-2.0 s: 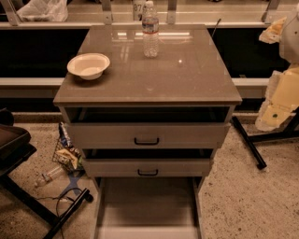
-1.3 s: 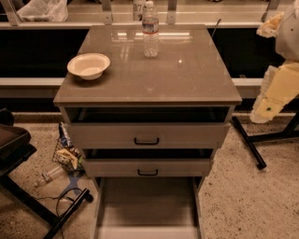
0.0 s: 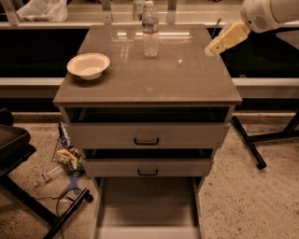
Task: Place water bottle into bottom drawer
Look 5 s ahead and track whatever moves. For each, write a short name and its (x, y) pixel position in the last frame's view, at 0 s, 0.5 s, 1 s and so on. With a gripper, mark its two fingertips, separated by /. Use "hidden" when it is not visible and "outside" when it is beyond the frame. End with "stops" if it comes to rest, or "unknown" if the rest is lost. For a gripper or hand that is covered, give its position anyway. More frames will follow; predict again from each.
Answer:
robot gripper with yellow fingers: (207, 53)/(212, 46) (202, 50)/(207, 43) (197, 46)/(201, 39) (185, 34)/(189, 28) (178, 28)/(182, 23) (172, 29)/(177, 23) (170, 29)/(175, 24) (160, 33)/(166, 28) (151, 38)/(157, 32) (142, 40)/(149, 33) (139, 36)/(146, 29)

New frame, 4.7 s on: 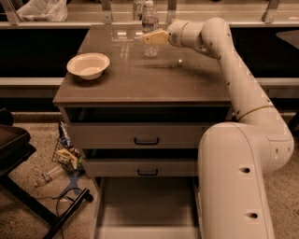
clear plastic water bottle: (150, 31) (150, 31) (150, 31) (149, 31) (151, 29) (159, 25) (178, 16) (197, 13) (203, 54) (204, 102) (204, 138)
robot gripper with yellow fingers: (140, 39)/(146, 32) (139, 35)/(146, 28) (140, 33)/(146, 26) (140, 33)/(145, 27) (142, 32)/(147, 25) (150, 28)/(156, 22) (168, 17)/(175, 10) (185, 12)/(195, 4) (191, 55)/(203, 44) (192, 105)/(205, 93) (193, 141)/(206, 129)

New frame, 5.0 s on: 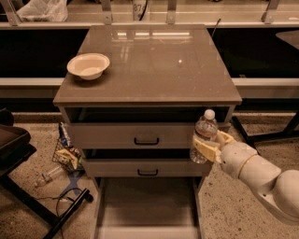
clear plastic water bottle: (204, 138) (203, 141) (203, 145) (205, 154) (210, 163) (212, 171) (214, 179) (199, 186) (181, 193) (170, 197) (163, 200)
robot gripper with yellow fingers: (193, 141)/(206, 129) (193, 144)/(206, 133) (193, 148)/(206, 137) (197, 158)/(207, 146) (204, 169)/(211, 156) (207, 177)/(213, 164) (210, 186)/(215, 172) (195, 192)/(201, 177) (178, 200)/(182, 185) (167, 204)/(170, 189) (159, 207)/(163, 192)

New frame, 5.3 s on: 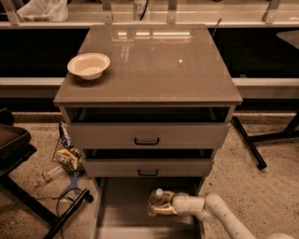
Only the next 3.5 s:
clear plastic water bottle: (156, 203) (146, 207) (137, 210) (130, 213) (129, 215) (128, 218) stops
robot gripper with yellow fingers: (152, 210)/(155, 195) (143, 213)/(145, 198) (133, 217)/(136, 202) (127, 220)/(129, 205) (125, 221)/(126, 207) (123, 223)/(124, 209) stops

